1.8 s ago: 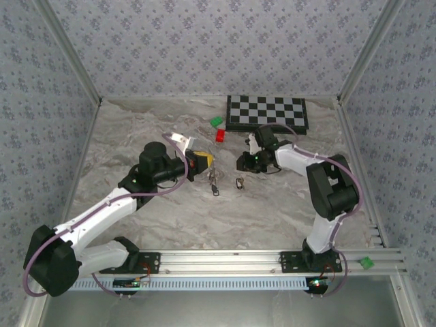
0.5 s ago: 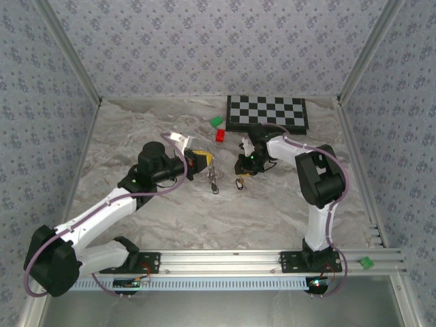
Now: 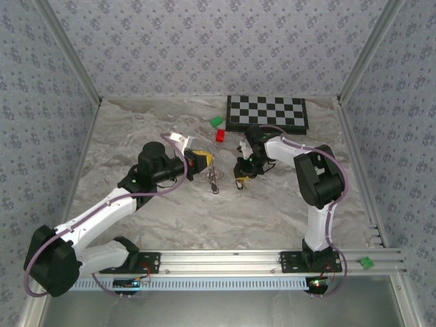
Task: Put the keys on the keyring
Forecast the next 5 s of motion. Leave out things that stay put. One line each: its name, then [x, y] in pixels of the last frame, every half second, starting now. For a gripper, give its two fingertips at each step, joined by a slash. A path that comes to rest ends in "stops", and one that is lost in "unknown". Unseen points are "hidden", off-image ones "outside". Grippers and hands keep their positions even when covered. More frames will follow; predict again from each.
metal keyring with chain of keys and tags: [213, 177] [213, 177] [213, 178] [212, 178] [213, 177] [218, 178] [224, 178] [225, 180] [224, 181] [224, 185] [223, 187]
key with small black tag: [240, 183] [240, 183] [238, 182] [237, 177] [240, 163] [246, 157] [239, 157] [232, 159] [230, 166] [231, 170] [231, 170]
robot's left gripper: [210, 155]/[210, 155] [210, 156]/[210, 156] [210, 156]/[210, 156] [210, 156]/[210, 156] [210, 155]/[210, 155] [218, 155]/[218, 155] [224, 155]/[224, 155] [225, 155]/[225, 155] [225, 159]/[225, 159] [226, 163]/[226, 163] [226, 165]/[226, 165]
robot's right gripper: [237, 178]/[240, 178] [236, 177]/[239, 177] [238, 178]/[238, 178] [238, 171]/[238, 171] [243, 157]/[243, 157] [251, 149]/[251, 149] [242, 151]/[242, 151] [233, 152]/[233, 152] [234, 161]/[234, 161] stops

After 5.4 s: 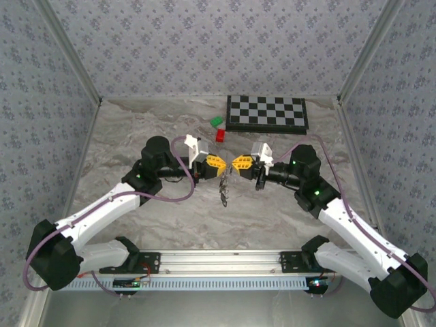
metal keyring with chain of keys and tags: [223, 187] [224, 187] [224, 187] [224, 187] [224, 187] [223, 187] [223, 187] [223, 190] [224, 183] [223, 177] [223, 170]
key with small black tag: [230, 169] [229, 169] [229, 170] [230, 171] [231, 171] [231, 171] [229, 173] [230, 173] [230, 172] [230, 166] [229, 159]
robot's left gripper: [226, 165]/[226, 165] [226, 165]/[226, 165] [226, 166]/[226, 166] [226, 166]/[226, 166] [226, 165]/[226, 165] [226, 166]/[226, 166] [226, 168]/[226, 168] [227, 167]/[227, 167] [227, 165]/[227, 165] [225, 154]/[225, 154] [223, 148]/[223, 148]
robot's right gripper: [233, 164]/[233, 164] [233, 165]/[233, 165] [231, 167]/[231, 167] [233, 166]/[233, 166] [233, 166]/[233, 166] [232, 167]/[232, 167] [230, 169]/[230, 169] [229, 175]/[229, 175] [234, 174]/[234, 174] [238, 172]/[245, 161] [235, 155]/[240, 148]

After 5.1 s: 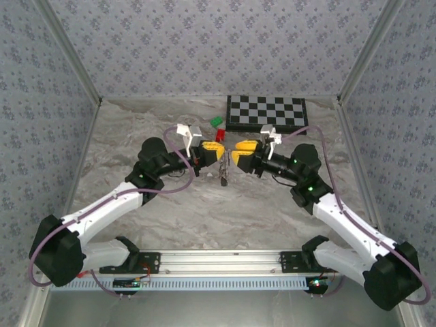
metal keyring with chain of keys and tags: [223, 169] [223, 170] [223, 171] [223, 172] [227, 176] [231, 181] stops
key with small black tag: [229, 157] [228, 157] [227, 158] [226, 158] [230, 163] [235, 167] [237, 169] stops
robot's left gripper: [223, 147]/[223, 147] [223, 147]/[223, 147] [223, 147]/[223, 147] [223, 146]/[223, 146] [219, 144]/[221, 149] [222, 146]/[224, 152] [229, 153]/[230, 158] [232, 159]/[233, 163] stops
robot's right gripper: [233, 152]/[237, 146] [229, 149]/[231, 145] [228, 149]/[228, 147] [226, 148]/[226, 148] [231, 150]/[231, 150] [235, 160]/[235, 160] [237, 163]/[237, 163] [238, 162]/[238, 162] [238, 162]/[238, 162] [240, 164]/[244, 158] [241, 163]/[243, 160]

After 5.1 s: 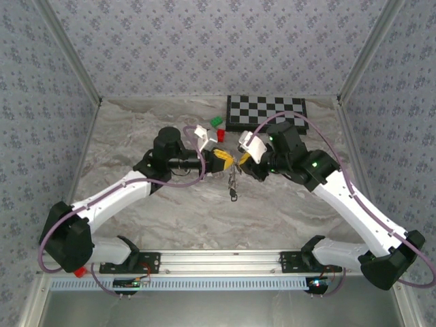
metal keyring with chain of keys and tags: [233, 181] [233, 179] [233, 177] [233, 175] [231, 176] [230, 175] [230, 174] [228, 175] [229, 176] [229, 175] [223, 176]
robot's left gripper: [232, 159]/[232, 159] [232, 154]/[232, 154] [232, 153]/[232, 153] [232, 153]/[232, 153] [232, 153]/[232, 153] [230, 152]/[230, 152] stops
robot's right gripper: [241, 163]/[242, 160] [239, 174]/[242, 169] [246, 156]/[251, 151] [240, 150]/[244, 146] [238, 153]/[241, 149] [238, 160]/[242, 156] [238, 161]/[243, 155] [235, 161]/[235, 161] [232, 167]/[232, 167] [238, 164]/[242, 159] [235, 152]/[239, 147]

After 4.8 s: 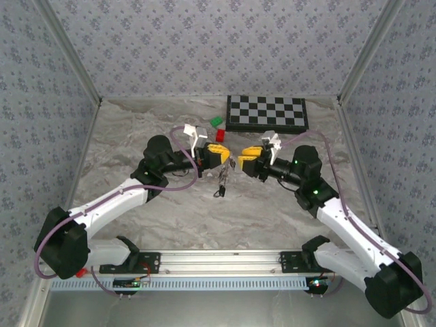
metal keyring with chain of keys and tags: [223, 177] [225, 174] [227, 175] [230, 177] [223, 176] [232, 179] [232, 179] [231, 180] [232, 181] [234, 182] [230, 178]
key with small black tag: [232, 163] [233, 161] [232, 162] [232, 162] [232, 168] [238, 167] stops
robot's left gripper: [229, 151]/[229, 151] [229, 150]/[229, 150] [229, 150]/[229, 150] [229, 150]/[229, 150] [229, 150]/[229, 150] [223, 142]/[229, 154] [224, 148]/[227, 156] [227, 150]/[229, 156] [231, 155]/[232, 158] stops
robot's right gripper: [239, 158]/[243, 152] [233, 150]/[235, 146] [237, 153]/[240, 148] [235, 159]/[238, 152] [230, 155]/[230, 155] [235, 157]/[235, 157] [237, 154]/[237, 154] [233, 159]/[233, 159] [233, 159]/[233, 159] [237, 164]/[239, 161] [238, 160]/[238, 160]

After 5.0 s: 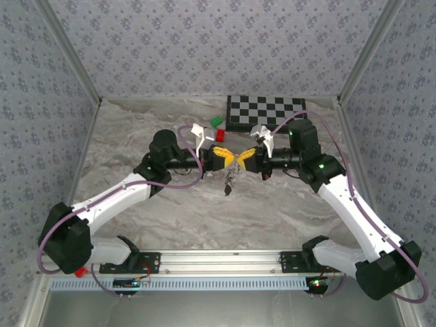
metal keyring with chain of keys and tags: [230, 178] [230, 178] [233, 182] [232, 187] [228, 189] [227, 186] [229, 180] [230, 174] stops
key with small black tag: [237, 168] [235, 168] [239, 173] [239, 175] [237, 176] [237, 172] [237, 165] [238, 158] [238, 153] [236, 153] [235, 156]
robot's left gripper: [234, 156]/[234, 156] [232, 156]/[233, 161] [226, 156]/[227, 162] [229, 160]/[230, 166] [232, 162]/[232, 167] [233, 167]/[233, 167] [233, 162]/[233, 162] [232, 151]/[232, 151] [232, 147]/[232, 147] stops
robot's right gripper: [238, 160]/[238, 160] [235, 160]/[235, 160] [239, 164]/[239, 164] [238, 169]/[238, 169] [236, 169]/[236, 169] [236, 169]/[236, 169] [241, 170]/[245, 163] [246, 160]/[252, 153] [240, 159]/[246, 150] [237, 158]/[243, 148] [238, 153]/[239, 150]

